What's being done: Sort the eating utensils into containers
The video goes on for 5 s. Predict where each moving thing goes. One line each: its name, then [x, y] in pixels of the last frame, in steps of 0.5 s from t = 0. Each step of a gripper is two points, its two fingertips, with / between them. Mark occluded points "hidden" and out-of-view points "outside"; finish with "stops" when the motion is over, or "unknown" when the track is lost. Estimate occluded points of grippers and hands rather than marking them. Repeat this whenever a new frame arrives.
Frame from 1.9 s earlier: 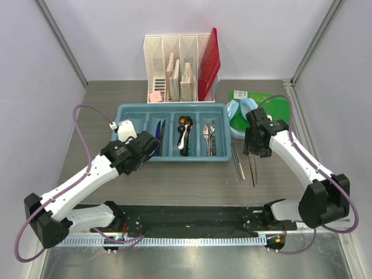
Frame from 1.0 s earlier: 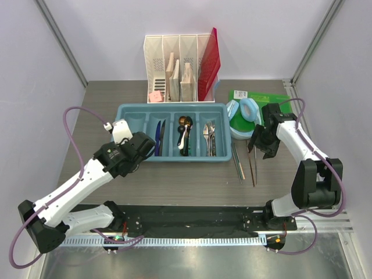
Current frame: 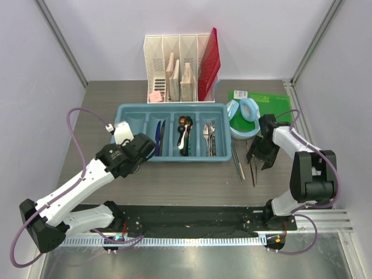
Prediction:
dark brown chopstick: [251, 163] [251, 162] [252, 161] [252, 169] [247, 162] [210, 137] [175, 127] [150, 126] [136, 134] [134, 136] [135, 138]
silver metal chopstick: [256, 165] [255, 163] [247, 159] [227, 158] [221, 158] stops
robot's left gripper: [127, 159]/[138, 155] [126, 160]/[137, 156] [126, 160]/[137, 156] [128, 159]/[139, 154] [130, 158]/[141, 154] [122, 160]/[132, 155] [111, 163]/[123, 154] [100, 167]/[111, 159] [101, 167]/[112, 159] stops
robot's right gripper: [250, 162]/[262, 168] [250, 163]/[261, 167] [251, 164]/[252, 164] [254, 172]/[254, 172] [248, 158]/[249, 159] [209, 131]/[209, 131] [168, 125]/[168, 125] [150, 127]/[150, 127] [135, 135]/[136, 135] [134, 136]/[134, 136] [129, 132]/[134, 135]

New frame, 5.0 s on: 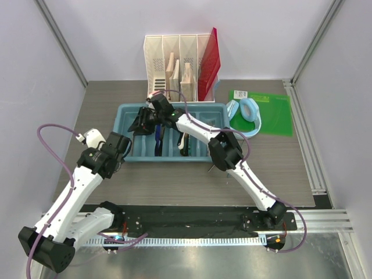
light wooden chopstick: hidden hidden hidden [238, 158] [238, 158] [238, 158] [238, 158] [241, 163] [246, 159] [194, 131] [143, 130]
teal chopstick: [235, 160] [235, 160] [235, 160] [235, 160] [235, 160] [235, 160] [236, 159] [238, 166] [243, 176] [248, 179] [250, 181]
robot's left gripper: [103, 168]/[113, 161] [105, 167]/[115, 160] [111, 162]/[121, 155] [113, 161]/[122, 154] [114, 162]/[123, 156] [114, 165]/[123, 158] [115, 165]/[124, 158] [115, 165]/[124, 158] [116, 165]/[125, 158] [116, 164]/[126, 158] [99, 164]/[108, 156]
robot's right gripper: [129, 132]/[134, 135] [145, 127]/[150, 130] [219, 121]/[224, 126] [242, 146]/[250, 153] [241, 159]/[248, 165] [240, 157]/[246, 162] [235, 155]/[240, 159] [237, 161]/[237, 161] [247, 162]/[247, 162] [208, 126]/[209, 126] [143, 131]/[143, 132]

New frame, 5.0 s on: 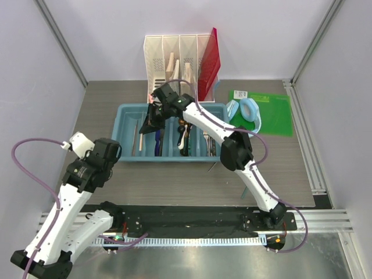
light wooden chopstick: [142, 131] [138, 135] [135, 138] [135, 138] [135, 138] [135, 138] [134, 138] stops
silver metal chopstick: [221, 158] [221, 158] [221, 158] [221, 158] [221, 158] [221, 158] [221, 158] [221, 159] [221, 161] [231, 172] [244, 182]
robot's left gripper: [99, 165]/[108, 156] [100, 167]/[109, 159] [101, 168]/[110, 160] [106, 168]/[115, 160] [110, 165]/[119, 159] stops
robot's right gripper: [141, 133]/[142, 133] [128, 138]/[131, 139] [132, 131]/[136, 135] [214, 93]/[217, 99] [240, 142]/[243, 147] [239, 159]/[242, 163] [228, 149]/[232, 154] [225, 149]/[229, 153] [228, 157]/[233, 160] [239, 168]/[239, 168] [250, 169]/[253, 171]

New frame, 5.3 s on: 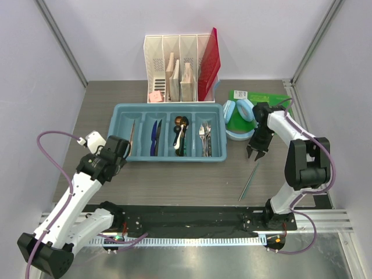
silver metal chopstick: [248, 184] [248, 184] [245, 183] [235, 179] [229, 176] [226, 175] [226, 175] [228, 177] [235, 180] [239, 181] [241, 181]
robot's right gripper: [250, 158]/[256, 160] [252, 174]/[260, 177] [248, 185]/[255, 189] [248, 182]/[254, 185] [242, 174]/[249, 178] [239, 163]/[246, 167] [225, 162]/[232, 165] [232, 168]/[235, 169] [239, 171]/[241, 172] [243, 169]/[245, 169] [240, 158]/[247, 161]

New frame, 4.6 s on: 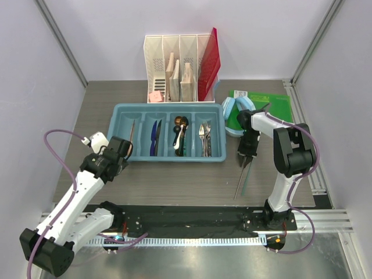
silver metal chopstick: [240, 181] [242, 182] [244, 183] [245, 186] [247, 187] [250, 188] [255, 190] [258, 191] [259, 192] [257, 191] [254, 191]
teal chopstick: [247, 177] [247, 177] [247, 177] [249, 179] hidden hidden [291, 199] stops
robot's right gripper: [242, 166]/[245, 167] [240, 158]/[251, 162] [242, 175]/[253, 180] [245, 186]/[248, 187] [245, 192]/[246, 192] [242, 173]/[242, 173] [244, 167]/[247, 169] [257, 172]/[264, 177] [259, 182]/[267, 187] [256, 184]/[263, 188] [255, 189]/[255, 189]

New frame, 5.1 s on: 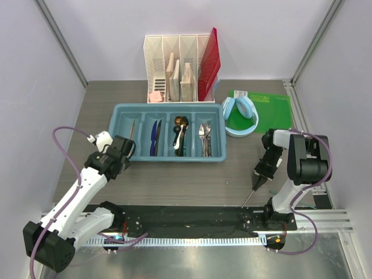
silver metal chopstick: [253, 192] [245, 174] [238, 167] [237, 167] [238, 166] [240, 157] [197, 122] [161, 121] [148, 126] [135, 132] [130, 137]
robot's left gripper: [114, 168]/[122, 163] [115, 169]/[123, 164] [115, 168]/[123, 163] [115, 168]/[123, 163] [114, 167]/[122, 162] [113, 167]/[122, 161] [108, 158]/[117, 152] [103, 160]/[111, 153] [103, 161]/[112, 155] [105, 165]/[113, 158] [104, 166]/[113, 160]
robot's right gripper: [255, 189]/[255, 189] [248, 173]/[249, 173] [239, 163]/[241, 165] [239, 165]/[239, 165] [240, 165]/[240, 165] [243, 159]/[243, 159] [197, 106]/[198, 106] [159, 120]/[159, 121] [129, 136]/[129, 136] [128, 138]/[128, 138] [125, 132]/[128, 135]

